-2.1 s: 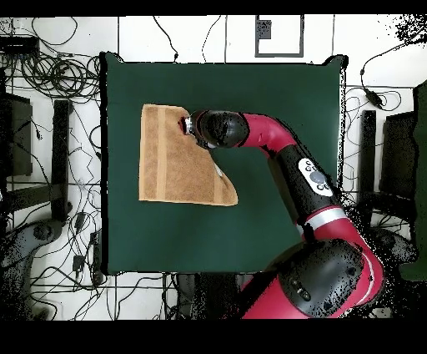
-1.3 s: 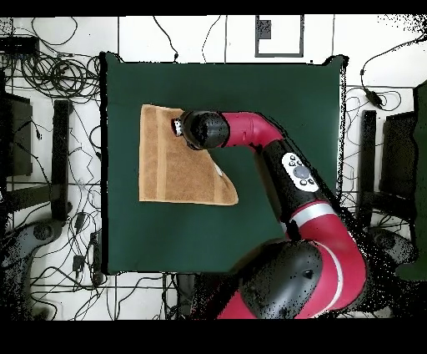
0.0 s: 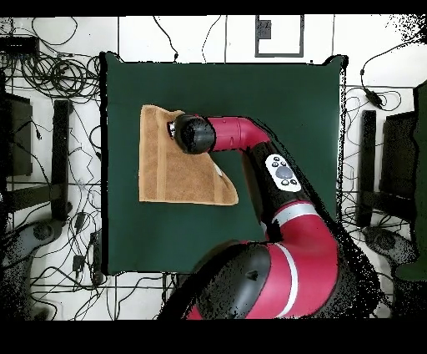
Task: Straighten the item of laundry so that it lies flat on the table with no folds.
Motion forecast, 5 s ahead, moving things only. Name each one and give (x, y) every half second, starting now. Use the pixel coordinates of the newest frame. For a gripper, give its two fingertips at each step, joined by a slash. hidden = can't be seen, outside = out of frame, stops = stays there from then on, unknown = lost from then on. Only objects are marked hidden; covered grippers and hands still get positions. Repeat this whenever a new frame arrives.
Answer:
tan towel: (180, 158) (180, 158) (181, 157) (181, 157) (181, 157) (182, 160) (187, 163) (189, 165) (191, 168) (195, 171) (196, 173)
gripper: (177, 125)/(189, 121) (180, 123)/(190, 120) (186, 120)/(186, 120) (186, 120)/(186, 119) (186, 120)/(186, 120) (191, 123)/(191, 123) (199, 125)/(199, 124) (204, 130)/(205, 130) (208, 134)/(208, 134) (214, 139)/(214, 139) (217, 142)/(217, 142)

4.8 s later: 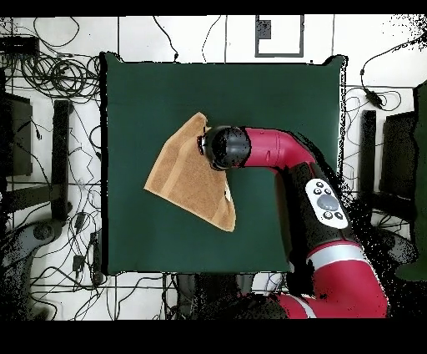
gripper: (217, 142)/(217, 142) (217, 143)/(217, 143) (218, 146)/(218, 146) (220, 148)/(221, 148) (221, 147)/(222, 147) (223, 147)/(224, 147) (225, 141)/(225, 141) (223, 142)/(235, 140) (223, 141)/(235, 139) (224, 138)/(236, 136) (225, 138)/(237, 137)

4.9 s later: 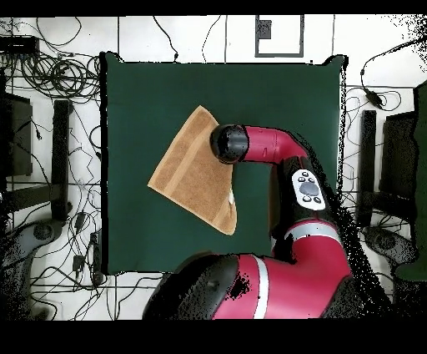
gripper: (224, 137)/(236, 135) (226, 138)/(238, 138) (229, 137)/(241, 137) (228, 136)/(241, 136) (228, 136)/(240, 135) (228, 137)/(240, 135) (225, 133)/(238, 131) (220, 133)/(234, 130) (220, 135)/(233, 133) (218, 139)/(230, 137) (216, 133)/(228, 132)

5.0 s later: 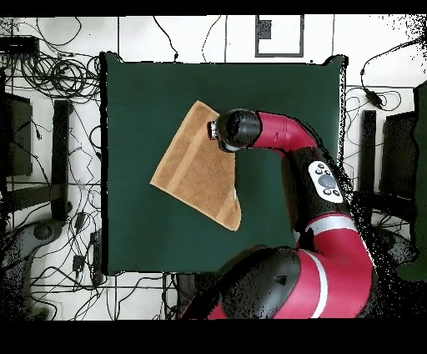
tan towel: (200, 165) (200, 163) (199, 162) (199, 162) (199, 162) (199, 162) (199, 162) (199, 161) (199, 160) (199, 157) (198, 150)
gripper: (216, 130)/(228, 129) (210, 128)/(222, 126) (187, 129)/(199, 125) (183, 130)/(195, 126) (183, 129)/(195, 125) (183, 129)/(195, 125) (183, 129)/(195, 125) (183, 129)/(195, 125) (184, 126)/(196, 123) (184, 122)/(196, 120) (183, 113)/(196, 112)

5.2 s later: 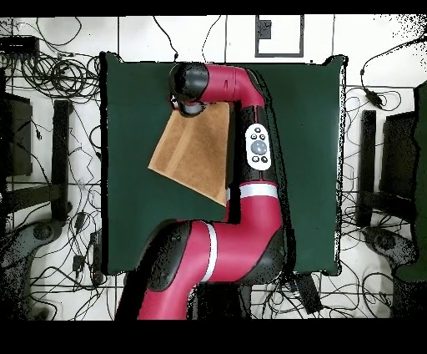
tan towel: (198, 144) (197, 135) stops
gripper: (184, 107)/(196, 105) (184, 96)/(196, 94) (184, 96)/(196, 94) (183, 96)/(195, 95) (181, 99)/(193, 100) (172, 112)/(184, 113) (158, 119)/(170, 121) (150, 126)/(162, 128) (152, 128)/(164, 131) (154, 126)/(166, 128) (155, 124)/(167, 126)

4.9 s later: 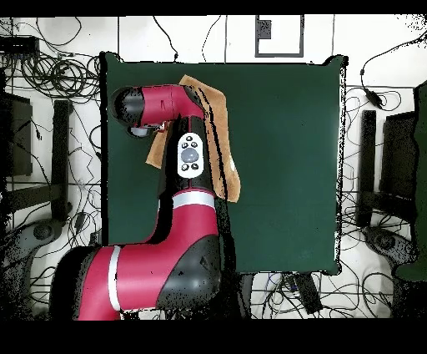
gripper: (155, 124)/(167, 127) (155, 124)/(167, 126) (160, 123)/(160, 123) (160, 123)/(160, 123) (160, 123)/(160, 123) (160, 123)/(160, 123) (160, 123)/(160, 123) (160, 123)/(160, 123) (161, 123)/(161, 123) (172, 121)/(172, 121) (187, 119)/(187, 119)

